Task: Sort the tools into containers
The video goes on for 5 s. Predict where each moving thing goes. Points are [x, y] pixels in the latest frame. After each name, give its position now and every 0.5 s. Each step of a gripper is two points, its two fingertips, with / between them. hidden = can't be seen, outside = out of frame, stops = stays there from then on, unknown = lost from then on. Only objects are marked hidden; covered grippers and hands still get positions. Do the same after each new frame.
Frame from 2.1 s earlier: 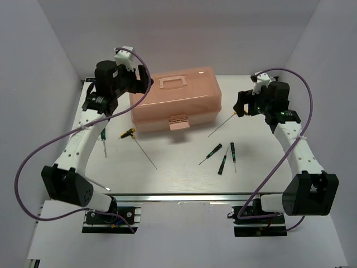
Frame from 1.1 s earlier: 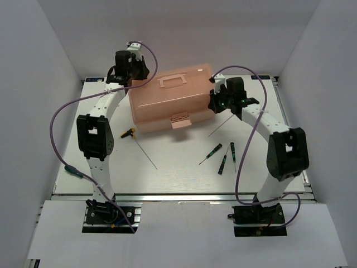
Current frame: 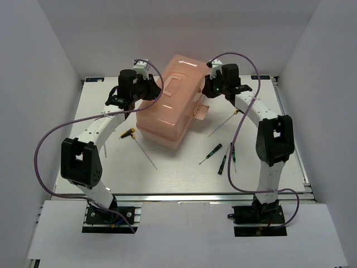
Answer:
pink plastic toolbox: [173, 102] [173, 102] [176, 103] [181, 104] [181, 104] [181, 104] [180, 104] [179, 104] [179, 104] [180, 104] [185, 104]
robot's left gripper: [158, 89]/[161, 90] [149, 82]/[153, 82] [146, 101]/[147, 101] [155, 112]/[156, 112] [148, 105]/[152, 105] [145, 111]/[151, 111] [152, 95]/[161, 96] [161, 91]/[170, 91] [165, 91]/[174, 91] [152, 108]/[162, 107] [163, 111]/[171, 111]
robot's right gripper: [203, 92]/[204, 91] [187, 67]/[200, 61] [167, 75]/[177, 75] [166, 82]/[178, 85] [164, 84]/[177, 88] [163, 84]/[175, 88] [163, 83]/[173, 89] [163, 83]/[171, 89] [161, 80]/[169, 87] [164, 78]/[175, 83] [166, 83]/[178, 87]

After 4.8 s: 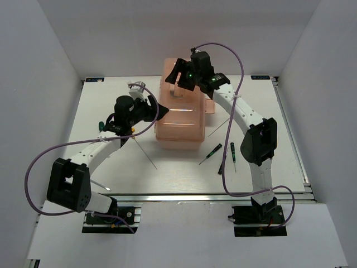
pink plastic toolbox: [182, 104] [189, 104] [187, 105] [186, 106] [185, 106] [185, 106] [182, 104] [176, 99] [173, 97] [169, 96] [166, 95]
robot's left gripper: [159, 109]/[168, 109] [168, 115]/[176, 115] [166, 108]/[175, 108] [169, 92]/[178, 92] [172, 93]/[181, 91] [174, 90]/[180, 88] [178, 88]/[178, 88] [166, 79]/[166, 79] [162, 78]/[162, 78] [152, 77]/[152, 76] [149, 77]/[149, 77]
robot's right gripper: [166, 81]/[178, 85] [168, 84]/[180, 88] [169, 84]/[178, 89] [167, 82]/[174, 87] [166, 81]/[173, 87] [180, 72]/[188, 78] [210, 79]/[221, 81] [207, 102]/[215, 104] [201, 108]/[207, 111] [200, 105]/[207, 107] [189, 116]/[196, 117]

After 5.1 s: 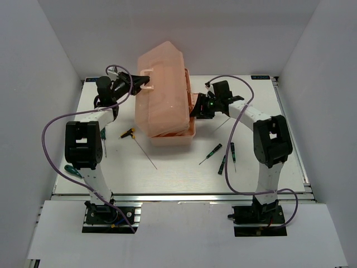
pink plastic toolbox: [166, 95] [165, 94] [172, 90] [171, 91] [168, 93] [167, 97] stops
yellow-black T-handle hex key: [137, 146] [137, 146] [137, 146] [137, 146] [135, 146] [126, 148] [120, 150] stops
robot's left gripper: [148, 77]/[148, 77] [140, 78]/[140, 78] [135, 86]/[135, 86] [129, 86]/[129, 82] [121, 96]/[123, 91] [107, 98]/[111, 93] [107, 112]/[111, 109] [105, 153]/[113, 139] [108, 146]/[113, 137] [109, 151]/[112, 146] [113, 149]/[114, 148]
robot's right gripper: [190, 116]/[197, 117] [195, 110]/[195, 110] [215, 102]/[215, 102] [211, 97]/[218, 98] [212, 93]/[220, 94] [216, 88]/[227, 87] [223, 105]/[232, 99] [221, 111]/[229, 104] [221, 113]/[229, 106] [222, 113]/[230, 106] [225, 112]/[233, 105]

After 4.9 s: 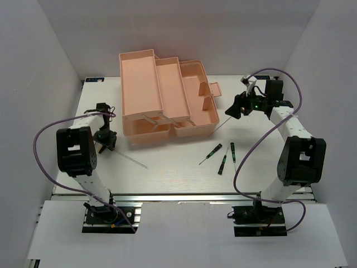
yellow-black T-handle hex key: [119, 153] [123, 123] [126, 87] [139, 85] [143, 85] stops
yellow-black T-handle hex key: [230, 118] [230, 118] [230, 118] [230, 118] [230, 118] [230, 118] [235, 120] [228, 104] [172, 71] [149, 70] [147, 70]
robot's left gripper: [112, 149]/[112, 148] [105, 126]/[106, 125] [127, 58]/[129, 58] [139, 65]/[147, 63] [125, 66]/[132, 63] [101, 107]/[109, 102] [104, 120]/[112, 114] [100, 127]/[110, 119] [95, 129]/[105, 121] [95, 132]/[105, 124] [95, 134]/[105, 125]
robot's right gripper: [225, 112]/[233, 105] [225, 109]/[233, 102] [227, 106]/[235, 100] [228, 104]/[239, 102] [232, 110]/[241, 112] [232, 112]/[241, 115] [240, 112]/[240, 112] [250, 89]/[250, 90] [173, 53]/[174, 53] [145, 57]/[146, 57] [144, 55]/[145, 54]

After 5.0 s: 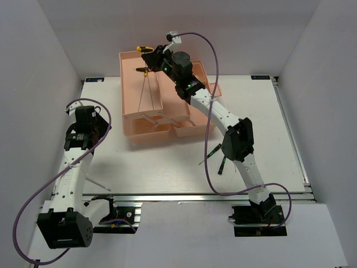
yellow-black T-handle hex key: [147, 70] [145, 86] stops
green-handled screwdriver: hidden hidden [98, 137] [98, 137] [98, 137] [102, 136] [96, 122] [115, 98] [179, 72] [171, 85] [178, 88]
robot's left gripper: [95, 134]/[105, 125] [96, 134]/[106, 126] [99, 137]/[108, 132] [96, 133]/[107, 131] [97, 132]/[105, 131] [100, 131]/[105, 130] [90, 115]/[95, 112] [113, 89]/[117, 87] [175, 64]/[180, 62] [167, 75]/[174, 73] [147, 54]/[147, 54]
robot's right gripper: [144, 55]/[145, 55] [141, 70]/[150, 68] [162, 65]/[166, 58] [204, 103]/[207, 90] [214, 105]/[218, 93] [216, 104]/[220, 93] [217, 105]/[223, 97] [220, 104]/[222, 101] [221, 111]/[225, 107] [222, 115]/[230, 108] [221, 116]/[231, 107]

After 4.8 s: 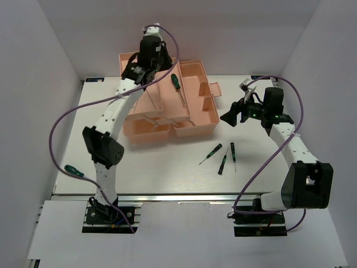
long green-handled screwdriver: [84, 177] [84, 177] [84, 177] [84, 177] [84, 176] [97, 163] [111, 155] [109, 130] [115, 103] [145, 89] [169, 82]
robot's left gripper: [169, 59]/[170, 59] [65, 119]/[71, 109] [75, 167]/[84, 155] [73, 177]/[82, 167] [74, 174]/[79, 167] [90, 159]/[93, 155] [105, 150]/[108, 146] [104, 126]/[107, 123] [108, 95]/[111, 93] [172, 47]/[175, 45] [165, 72]/[169, 70]
robot's right gripper: [221, 117]/[231, 108] [225, 111]/[227, 109] [222, 114]/[228, 108] [223, 106]/[229, 101] [222, 105]/[228, 100] [221, 102]/[226, 97] [221, 104]/[225, 99] [222, 104]/[227, 99] [223, 103]/[228, 98] [228, 107]/[230, 106] [227, 117]/[235, 114]

